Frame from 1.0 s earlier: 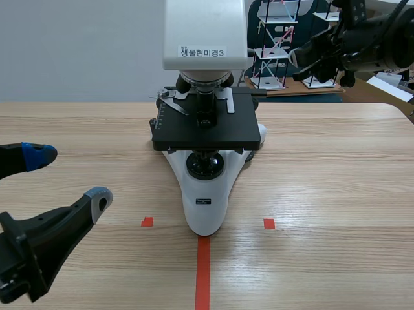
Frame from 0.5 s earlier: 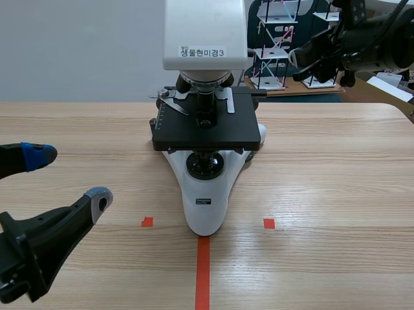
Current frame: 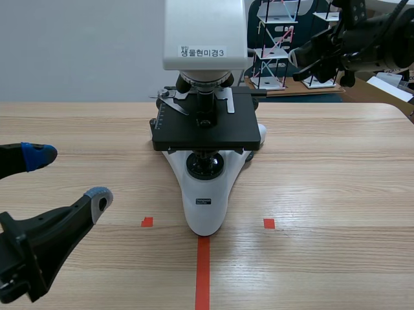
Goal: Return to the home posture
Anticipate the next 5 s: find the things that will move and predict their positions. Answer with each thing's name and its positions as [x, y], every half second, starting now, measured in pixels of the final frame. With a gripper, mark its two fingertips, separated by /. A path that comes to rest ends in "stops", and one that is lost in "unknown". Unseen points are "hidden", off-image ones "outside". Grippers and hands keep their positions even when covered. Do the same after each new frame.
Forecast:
robot's right gripper: [297, 56]/[297, 55] [293, 62]/[297, 59] [293, 116]/[335, 91] [274, 198]/[326, 150] [270, 178]/[334, 123] [271, 183]/[333, 129] stops

